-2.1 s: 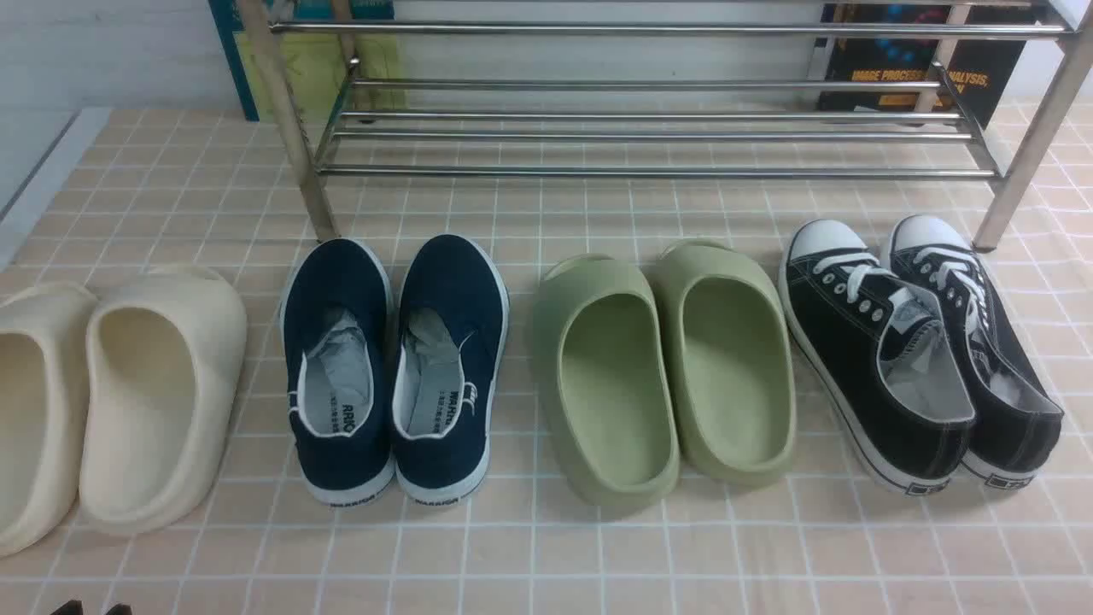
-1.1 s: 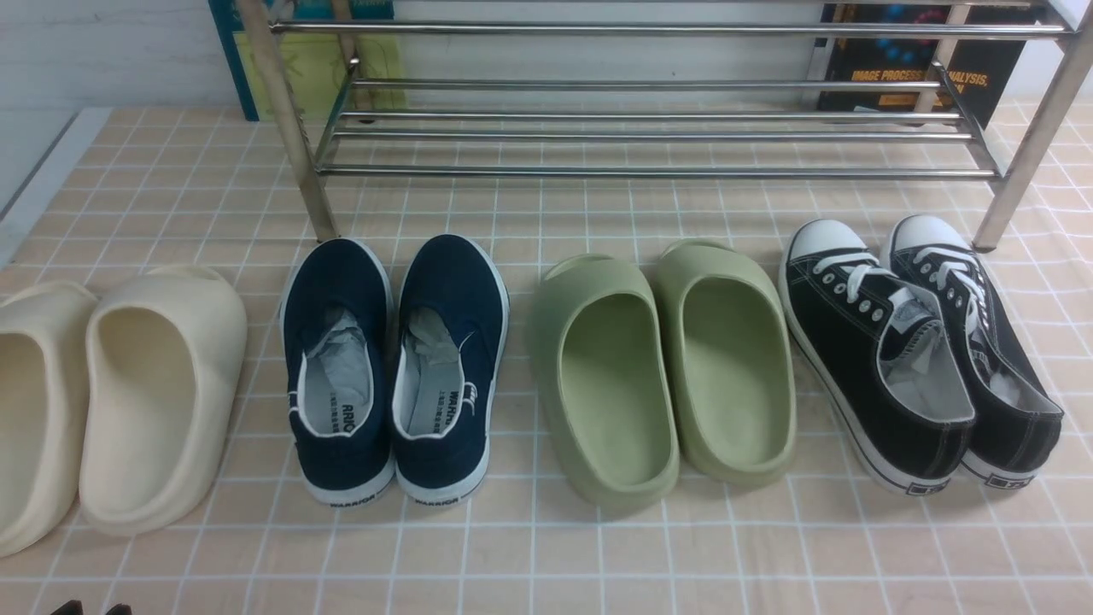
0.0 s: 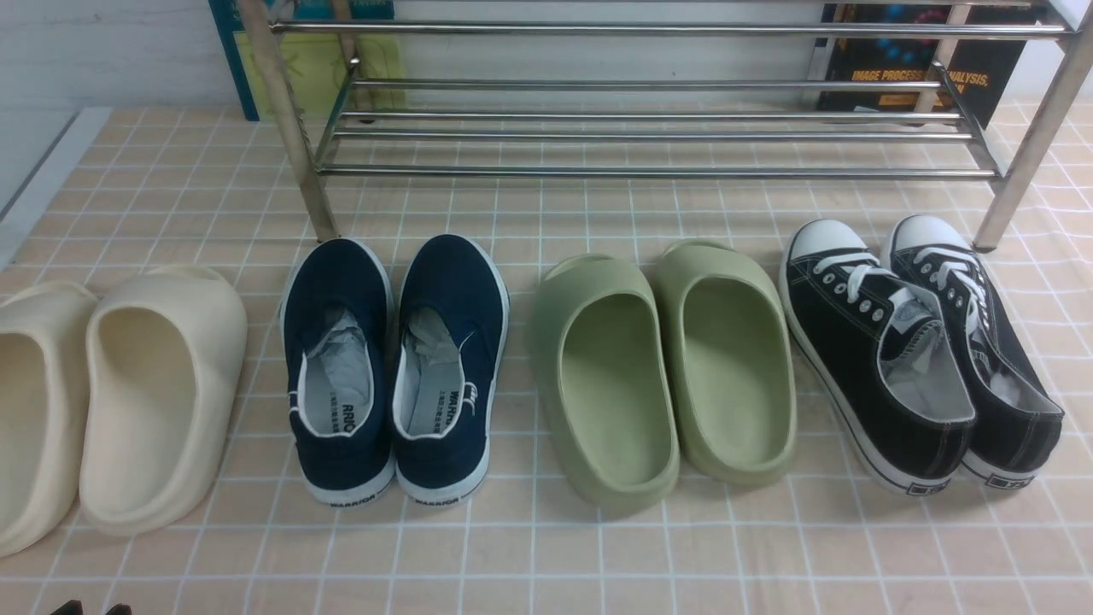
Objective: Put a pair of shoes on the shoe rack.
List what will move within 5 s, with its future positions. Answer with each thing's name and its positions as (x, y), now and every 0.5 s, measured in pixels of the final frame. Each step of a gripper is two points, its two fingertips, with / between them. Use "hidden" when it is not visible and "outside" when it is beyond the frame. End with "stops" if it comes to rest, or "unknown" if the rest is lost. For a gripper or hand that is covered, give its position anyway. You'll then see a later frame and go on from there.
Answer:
black lace-up sneaker: (878, 355) (878, 355) (878, 355) (878, 355) (878, 355) (877, 280) (858, 190) (795, 126) (785, 108) (787, 126) (787, 126)
robot's right gripper: outside outside outside (901, 341)/(947, 330) (836, 389)/(872, 385) (869, 353)/(870, 353) (838, 202)/(840, 202) (763, 117)/(765, 116) (762, 105)/(769, 104) (750, 63)/(800, 57) outside

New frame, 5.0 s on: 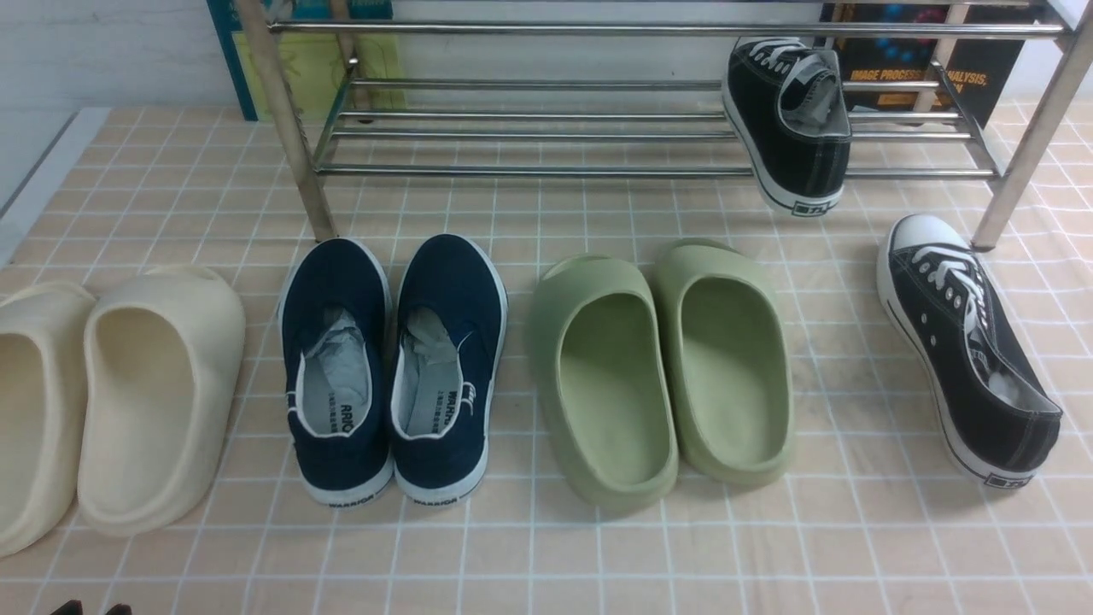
black lace-up sneaker: (968, 350) (968, 350) (968, 350) (962, 349) (960, 314) (933, 208) (908, 143) (901, 135) stops
robot's right gripper: outside (962, 334)/(1028, 315) (937, 368)/(995, 366) (958, 360)/(968, 359) (970, 319)/(981, 318) (952, 186)/(963, 185) (916, 130)/(926, 129) (900, 142)/(909, 140) (889, 104)/(947, 94) (990, 63)/(1009, 59) (960, 272)/(960, 272)

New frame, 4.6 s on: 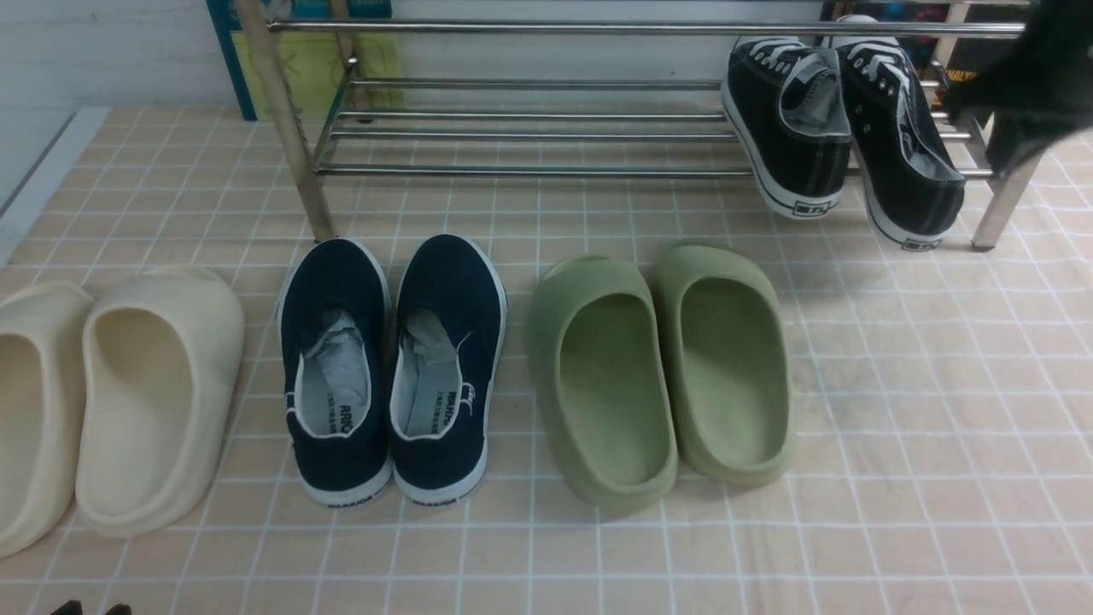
robot's right gripper: (993, 167)/(994, 167) (935, 244)/(935, 244) (911, 198)/(911, 198) (909, 180)/(939, 179) outside outside outside outside outside outside outside

